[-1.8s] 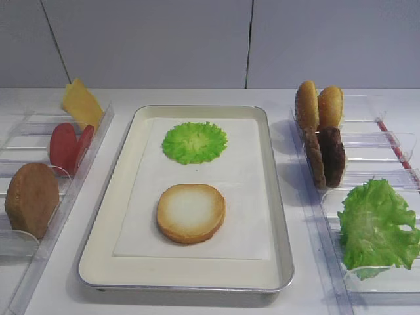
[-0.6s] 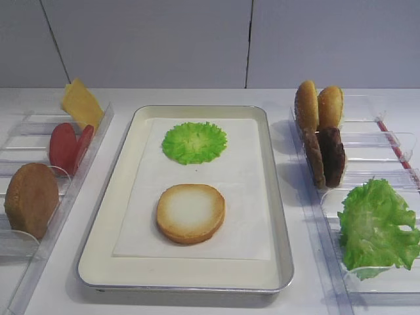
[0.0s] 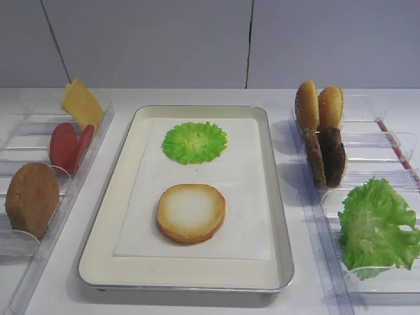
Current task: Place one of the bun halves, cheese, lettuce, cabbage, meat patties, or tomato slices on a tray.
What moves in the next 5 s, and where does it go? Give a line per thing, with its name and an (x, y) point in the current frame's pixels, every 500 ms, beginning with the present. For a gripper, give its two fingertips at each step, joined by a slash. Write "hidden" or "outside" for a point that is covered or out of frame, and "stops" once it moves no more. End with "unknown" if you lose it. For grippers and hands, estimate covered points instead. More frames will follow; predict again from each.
red tomato slice: (83, 149) (83, 149) (83, 149) (83, 149) (83, 149) (79, 149) (80, 141) (91, 123) (117, 150) (173, 199) (194, 198)
robot's left gripper: outside outside (40, 118)/(71, 120) (71, 138)/(98, 141) (80, 146)/(105, 150) (78, 150)/(88, 152) (73, 152)/(76, 153) (95, 109)/(98, 110) (113, 152)/(115, 153) (178, 199)/(180, 199) (197, 199)/(199, 198)

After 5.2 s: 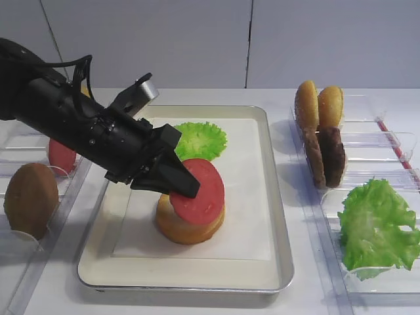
red tomato slice: (197, 192) (199, 195) (198, 197) (197, 198) (194, 200) (192, 201) (190, 204) (189, 206) stops
robot's left gripper: (195, 195)/(197, 194) (199, 198)/(201, 197) (196, 200)/(198, 199) (193, 197)/(199, 194) (182, 209)/(191, 205) (174, 211)/(184, 206) (160, 209)/(171, 206) (153, 188)/(164, 185) (79, 141)/(93, 142) outside outside

